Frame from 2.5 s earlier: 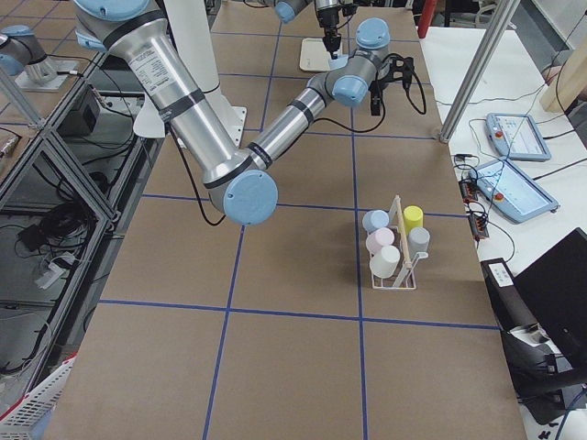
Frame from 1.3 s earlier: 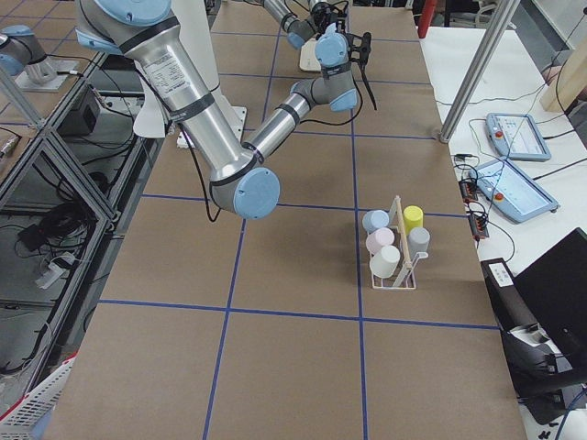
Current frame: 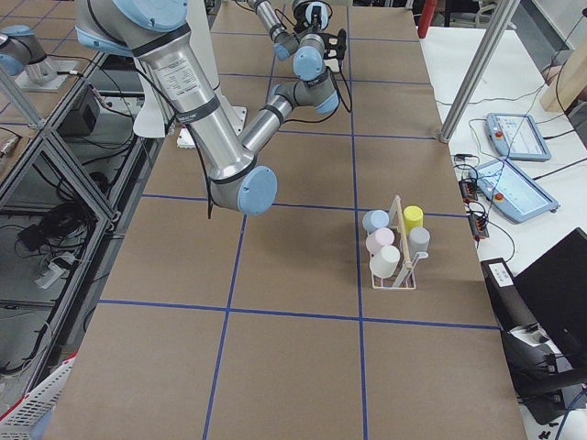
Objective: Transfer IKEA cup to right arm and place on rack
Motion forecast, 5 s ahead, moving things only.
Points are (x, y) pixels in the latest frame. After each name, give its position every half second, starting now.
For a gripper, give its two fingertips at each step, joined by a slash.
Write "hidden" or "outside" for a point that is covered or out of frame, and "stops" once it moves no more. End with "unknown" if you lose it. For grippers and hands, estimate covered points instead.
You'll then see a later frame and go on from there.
light blue cup: (317, 16) (316, 17) (316, 19) (315, 21) (318, 21) (321, 20) (328, 25) (371, 73) (405, 123) (429, 177) (448, 223)
robot's left gripper: (309, 24)/(310, 24) (305, 27)/(306, 26) (306, 28)/(306, 27) (306, 31)/(306, 30) (306, 32)/(307, 31) (302, 35)/(311, 26) (304, 41)/(318, 20) (326, 55)/(334, 34) (349, 62)/(353, 49) (367, 41)/(371, 36) (370, 30)/(373, 27)
robot's right gripper: (318, 13)/(317, 41) (317, 11)/(315, 38) (316, 12)/(314, 39) (315, 13)/(313, 39) (314, 16)/(313, 37) (314, 16)/(313, 35) (325, 19)/(324, 39) (365, 64)/(366, 84) (404, 115)/(407, 134) (430, 173)/(435, 192) (444, 212)/(449, 231)

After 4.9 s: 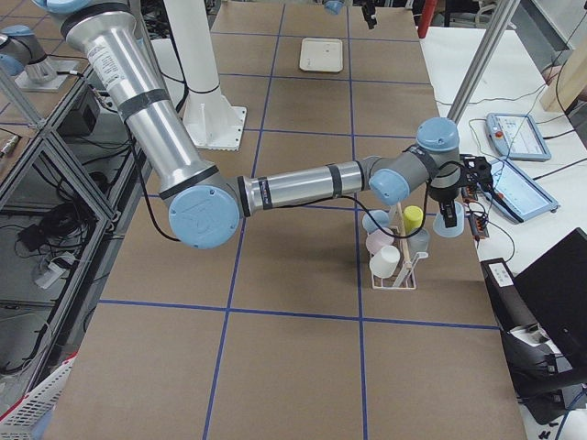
light blue cup: (449, 221) (443, 233) (438, 244) (433, 254) (430, 256) (426, 259) (424, 261) stops
robot's left gripper: (370, 31)/(373, 28) (368, 29)/(371, 26) (368, 29)/(370, 26) (368, 28)/(370, 25) (367, 28)/(369, 24) (366, 27)/(368, 24) (367, 27)/(369, 23) (368, 20)/(369, 18) (370, 3)/(368, 8) outside/(359, 0) outside
robot's right gripper: (444, 207)/(449, 226) (439, 228)/(443, 248) (435, 234)/(438, 254) (432, 239)/(435, 259) (428, 241)/(431, 261) (423, 244)/(425, 263) (422, 237)/(425, 264) (427, 222)/(430, 250) (390, 235)/(393, 265) (366, 242)/(370, 271) (345, 242)/(347, 272)

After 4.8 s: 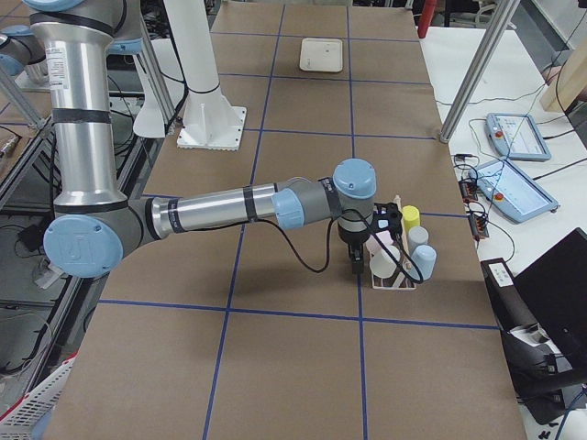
robot's right gripper: (353, 240)/(357, 269) (342, 240)/(343, 269) (342, 232)/(343, 261) (333, 232)/(334, 262) (329, 239)/(328, 269) (327, 242)/(326, 272) (324, 240)/(323, 267) (327, 236)/(325, 262) (327, 234)/(326, 260) stops

